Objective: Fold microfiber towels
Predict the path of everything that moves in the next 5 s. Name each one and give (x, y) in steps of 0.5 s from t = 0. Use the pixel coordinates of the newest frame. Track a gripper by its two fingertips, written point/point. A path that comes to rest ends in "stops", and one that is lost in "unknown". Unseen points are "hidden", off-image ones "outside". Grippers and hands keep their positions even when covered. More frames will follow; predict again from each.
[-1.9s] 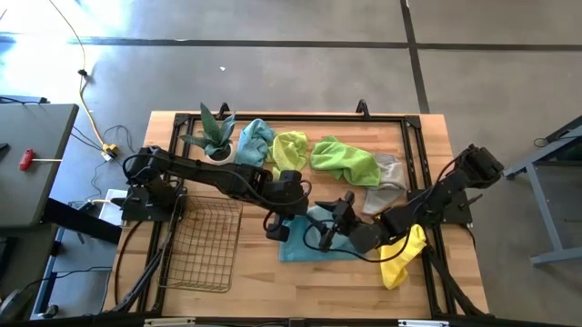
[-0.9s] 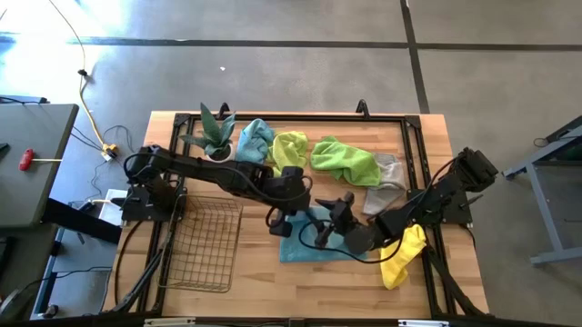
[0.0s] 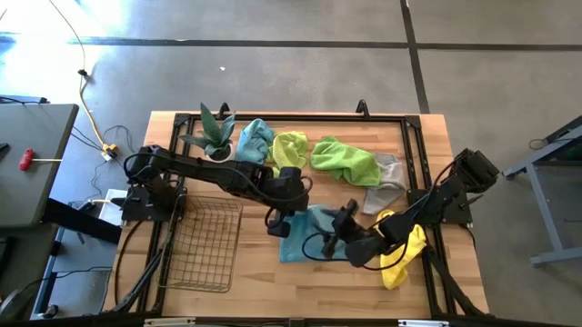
robot's left gripper: (301, 208)/(301, 208) (301, 213)/(301, 213) (301, 215)/(301, 215) (301, 213)/(301, 213) (301, 212)/(301, 212) (302, 204)/(302, 204) (301, 198)/(301, 198) (282, 227)/(282, 227) (272, 238)/(272, 238) (277, 241)/(277, 241) (278, 241)/(278, 241)
robot's right gripper: (312, 225)/(320, 213) (306, 228)/(313, 214) (306, 214)/(314, 201) (309, 213)/(317, 200) (321, 209)/(330, 197) (334, 187)/(343, 176) (333, 203)/(339, 191) (324, 213)/(325, 202) (308, 220)/(305, 209) (308, 195)/(307, 186) (309, 196)/(307, 188)

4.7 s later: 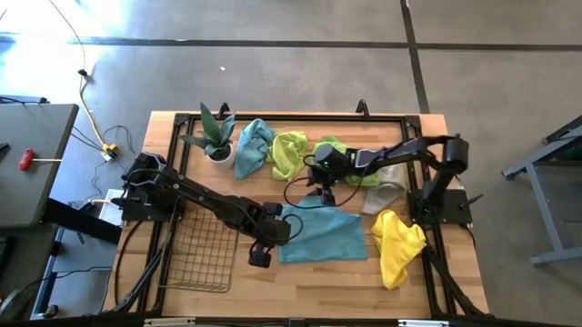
blue microfiber towel: (322, 233) (322, 233) (322, 233) (323, 233) (324, 234) (324, 219) (321, 181) (319, 192) (317, 203) (316, 220) (314, 240)
robot's left gripper: (277, 241)/(277, 241) (278, 242)/(278, 242) (278, 241)/(278, 241) (279, 238)/(279, 238) (277, 219)/(277, 219) (288, 192)/(288, 192) (287, 146)/(287, 146) (283, 113)/(283, 113) (290, 202)/(290, 202) (288, 251)/(288, 251) (281, 283)/(281, 283)
robot's right gripper: (308, 196)/(307, 187) (309, 199)/(307, 192) (310, 206)/(309, 202) (318, 207)/(318, 207) (337, 201)/(337, 201) (347, 173)/(347, 173) (352, 140)/(352, 140) (355, 113)/(355, 113) (348, 197)/(348, 197) (353, 244)/(353, 244) (350, 274)/(350, 274)

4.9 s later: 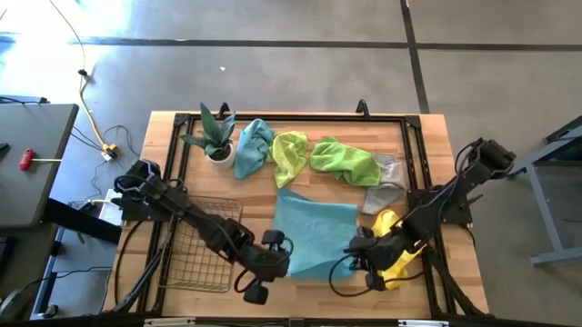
blue microfiber towel: (315, 238) (311, 247) (311, 250) (311, 243) (311, 237) (311, 234) (312, 232) (312, 231) (313, 231) (312, 233) (310, 234)
robot's left gripper: (283, 277)/(283, 277) (279, 291)/(279, 291) (276, 294)/(276, 294) (282, 267)/(282, 267) (281, 227)/(281, 227) (282, 210)/(282, 210) (285, 209)/(285, 209) (282, 203)/(282, 207) (280, 226)/(279, 232) (276, 226)/(276, 232) (272, 238)/(272, 244)
robot's right gripper: (351, 269)/(351, 269) (348, 286)/(348, 286) (354, 297)/(354, 297) (347, 264)/(347, 264) (344, 225)/(344, 225) (346, 210)/(346, 210) (346, 207)/(346, 207) (344, 211)/(347, 204) (348, 232)/(351, 224) (350, 235)/(354, 227) (346, 238)/(351, 234)

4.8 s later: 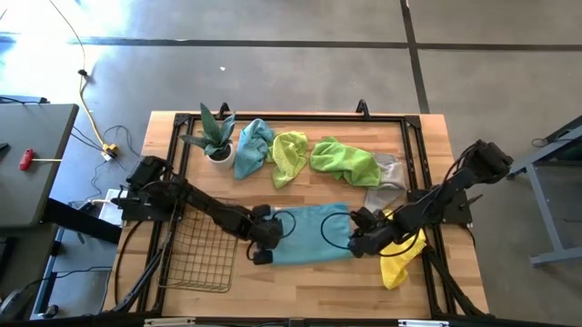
blue microfiber towel: (310, 234) (310, 234) (311, 234) (312, 233) (318, 233) (321, 233) (313, 236) (307, 239) (301, 241) (293, 244) (286, 249)
robot's left gripper: (273, 236)/(273, 242) (272, 238)/(272, 244) (277, 237)/(277, 243) (277, 237)/(278, 243) (278, 242)/(278, 248) (274, 251)/(274, 257) (267, 255)/(266, 262) (255, 257)/(254, 264) stops
robot's right gripper: (349, 238)/(354, 232) (342, 234)/(349, 229) (339, 230)/(345, 226) (343, 228)/(343, 228) (353, 228)/(353, 228) (348, 221)/(348, 221) (330, 228)/(330, 228) (312, 235)/(312, 235) (304, 241)/(304, 241) (294, 246)/(294, 245) (284, 251)/(284, 251)

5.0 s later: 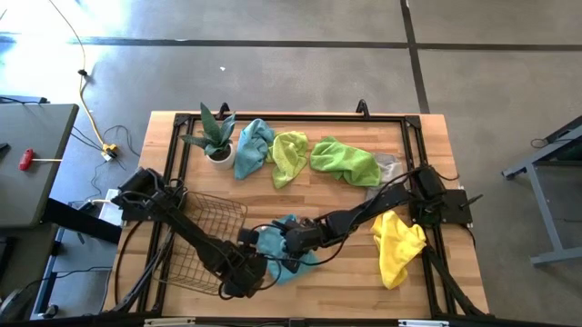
blue microfiber towel: (286, 249) (283, 252) (289, 250) (313, 235) (320, 230) (317, 233) stops
robot's left gripper: (253, 259)/(252, 266) (254, 261)/(253, 267) (268, 263)/(266, 270) (274, 253)/(273, 260) (270, 259)/(268, 266) (265, 266)/(263, 272) (266, 264)/(264, 271) (268, 261)/(266, 267) (280, 249)/(278, 256) (297, 229)/(296, 236) (297, 222)/(297, 228)
robot's right gripper: (284, 251)/(284, 251) (280, 255)/(280, 255) (314, 237)/(314, 237) (351, 204)/(351, 204) (321, 226)/(321, 226) (310, 237)/(310, 237) (310, 243)/(312, 237) (324, 226)/(330, 216) (334, 245)/(339, 235) (358, 236)/(363, 226) (329, 246)/(334, 235)

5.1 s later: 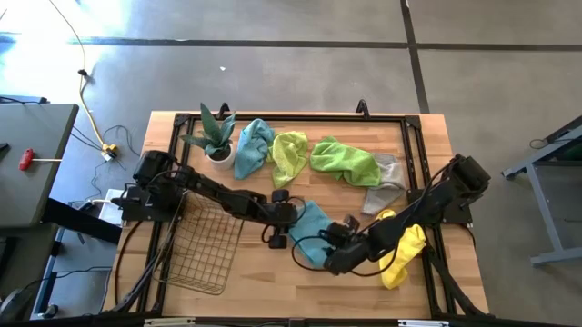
blue microfiber towel: (314, 234) (314, 233) (312, 230) (316, 231) (313, 229) (311, 228) (309, 228) (309, 228) (309, 225) (310, 221) (312, 221)
robot's left gripper: (295, 221)/(295, 227) (287, 226)/(287, 232) (292, 239)/(292, 245) (301, 225)/(301, 232) (305, 220)/(307, 230) (286, 213)/(292, 220) (282, 217)/(288, 224) (279, 223)/(285, 231) (278, 225)/(284, 233) (278, 215)/(285, 223) (281, 210)/(287, 218)
robot's right gripper: (322, 249)/(327, 239) (330, 246)/(336, 238) (330, 225)/(335, 216) (339, 233)/(343, 223) (355, 222)/(360, 212) (346, 220)/(349, 211) (338, 210)/(339, 199) (324, 223)/(321, 212) (321, 229)/(319, 219) (325, 225)/(326, 217) (343, 209)/(344, 198)

